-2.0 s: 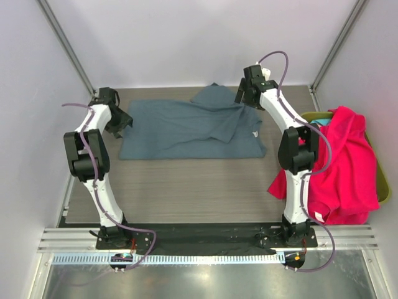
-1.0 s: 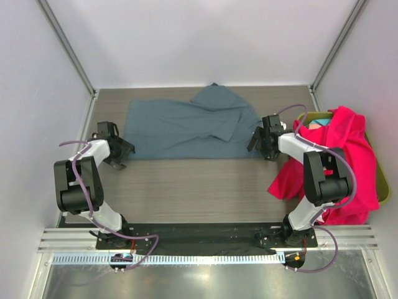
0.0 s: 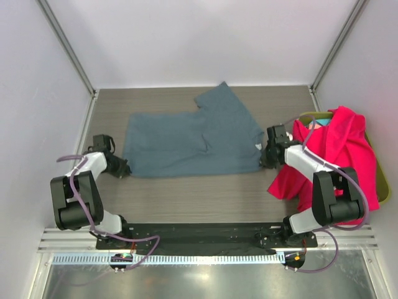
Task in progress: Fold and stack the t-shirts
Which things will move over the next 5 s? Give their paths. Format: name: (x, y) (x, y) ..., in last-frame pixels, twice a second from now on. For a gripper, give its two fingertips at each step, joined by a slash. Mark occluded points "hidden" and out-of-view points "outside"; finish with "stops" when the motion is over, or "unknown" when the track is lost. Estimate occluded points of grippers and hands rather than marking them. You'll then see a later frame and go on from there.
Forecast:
blue-grey t-shirt: (198, 140) (200, 148) (200, 148) (200, 148) (200, 148) (200, 148) (200, 148) (198, 151) (198, 151) (196, 152) (195, 156)
robot's left gripper: (130, 172)/(130, 172) (120, 179)/(126, 166) (107, 164)/(120, 151) (110, 171)/(124, 160) (111, 171)/(126, 160) (112, 155)/(126, 144) (120, 121)/(129, 114) (128, 125)/(135, 120) (132, 124)/(132, 124) (126, 118)/(126, 118) (126, 133)/(126, 133)
robot's right gripper: (262, 165)/(262, 165) (260, 164)/(275, 174) (241, 95)/(257, 100) (226, 91)/(241, 94) (218, 92)/(224, 93) (224, 96)/(224, 96) (222, 85)/(222, 85) (223, 102)/(223, 102) (224, 103)/(224, 103) (233, 102)/(233, 102) (245, 127)/(245, 127)

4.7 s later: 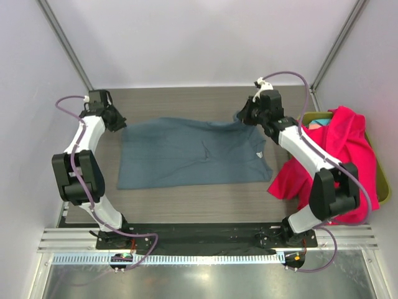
blue-grey t-shirt: (195, 153) (195, 158) (195, 162) stops
robot's left gripper: (126, 125)/(126, 125) (122, 131)/(122, 131) (102, 146)/(114, 134) (144, 139)/(155, 133) (152, 158)/(162, 152) (165, 175)/(173, 169) (201, 203)/(212, 199) (165, 161)/(178, 155) (156, 138)/(163, 132) (169, 143)/(175, 139) (170, 144)/(176, 140)
robot's right gripper: (239, 115)/(239, 115) (250, 131)/(250, 131) (256, 155)/(270, 160) (232, 164)/(245, 168) (224, 157)/(237, 162) (200, 123)/(212, 125) (189, 113)/(202, 113) (194, 115)/(208, 115) (177, 162)/(185, 160) (178, 168)/(186, 165) (189, 173)/(195, 169)

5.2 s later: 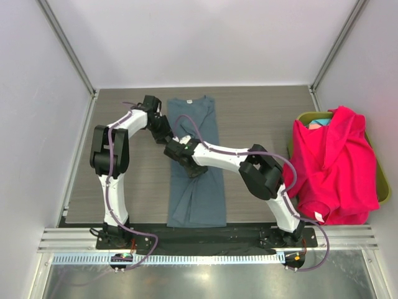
robot's left gripper: (170, 143)/(176, 139) (169, 142)/(175, 139) (160, 147)/(167, 144) (143, 159)/(150, 155) (143, 163)/(151, 160) (163, 191)/(173, 189) (177, 222)/(187, 220) (179, 224)/(188, 223) (171, 225)/(182, 223) (181, 222)/(181, 222) (187, 224)/(187, 224)
robot's right gripper: (197, 176)/(203, 172) (200, 180)/(213, 174) (181, 205)/(191, 199) (183, 215)/(189, 212) (199, 211)/(203, 209) (221, 218)/(239, 215) (225, 225)/(237, 225) (226, 225)/(229, 225) (226, 225)/(229, 225) (227, 225)/(227, 225) (221, 226)/(221, 226)

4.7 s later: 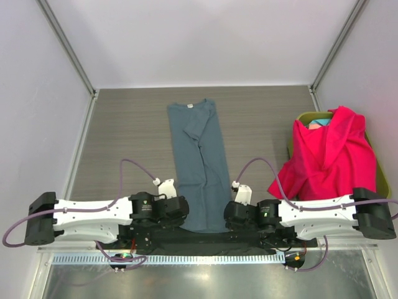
blue-grey t-shirt: (200, 166) (198, 170) (198, 158) (197, 149) (197, 145) (197, 145) (197, 145) (197, 145) (197, 145) (197, 145) (198, 151)
robot's left gripper: (184, 221)/(184, 221) (182, 219)/(182, 219) (170, 162)/(170, 162) (173, 138)/(173, 138) (171, 122)/(178, 118) (162, 139)/(171, 135) (163, 170)/(175, 164) (163, 172)/(177, 166) (165, 177)/(177, 171) (175, 179)/(181, 175) (181, 184)/(181, 184)
robot's right gripper: (227, 226)/(228, 226) (221, 219)/(221, 219) (224, 162)/(224, 162) (219, 141)/(220, 141) (208, 113)/(222, 115) (219, 142)/(234, 143) (222, 169)/(236, 171) (221, 174)/(236, 176) (219, 174)/(231, 176) (219, 175)/(223, 176) (225, 182)/(225, 182)

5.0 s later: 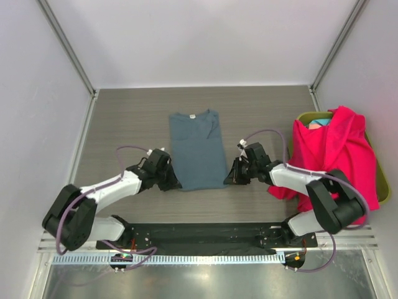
blue-grey t-shirt: (198, 152) (196, 157) (195, 150) (194, 145) (196, 138) (199, 134) (199, 134) (198, 134) (199, 134) (197, 133) (180, 128)
robot's left gripper: (181, 185)/(181, 185) (175, 176)/(175, 176) (168, 140)/(168, 140) (171, 123)/(171, 123) (175, 117)/(176, 117) (161, 115)/(172, 107) (186, 139)/(194, 135) (175, 142)/(184, 136) (163, 116)/(175, 111) (179, 125)/(182, 123) (159, 117)/(159, 117)
robot's right gripper: (225, 183)/(225, 183) (227, 175)/(227, 175) (221, 139)/(221, 139) (220, 128)/(220, 128) (219, 122)/(219, 122) (220, 106)/(238, 111) (200, 141)/(208, 144) (211, 142)/(219, 147) (226, 133)/(241, 137) (229, 148)/(245, 151) (230, 151)/(246, 154)

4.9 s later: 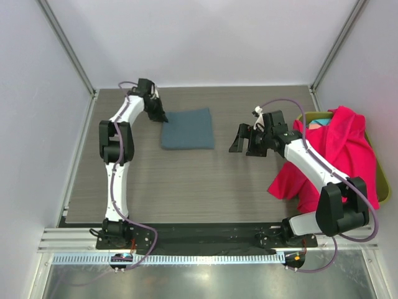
blue-grey t-shirt: (188, 130) (129, 114) (124, 112) (123, 111) (122, 107) (121, 105) (119, 105) (117, 105) (111, 105) stops
robot's left gripper: (167, 120)/(167, 120) (108, 108)/(109, 108) (86, 94)/(103, 85) (119, 123)/(128, 112) (115, 118)/(124, 107) (110, 116)/(120, 105) (118, 93)/(127, 83) (120, 103)/(127, 92) (105, 98)/(113, 84) (102, 79)/(112, 62) (123, 145)/(136, 130)
robot's right gripper: (230, 151)/(246, 154) (223, 156)/(238, 158) (220, 159)/(235, 161) (220, 156)/(235, 157) (221, 156)/(236, 157) (221, 157)/(236, 158) (221, 157)/(236, 158) (222, 157)/(238, 158) (222, 160)/(238, 160) (220, 151)/(236, 153) (226, 147)/(241, 150)

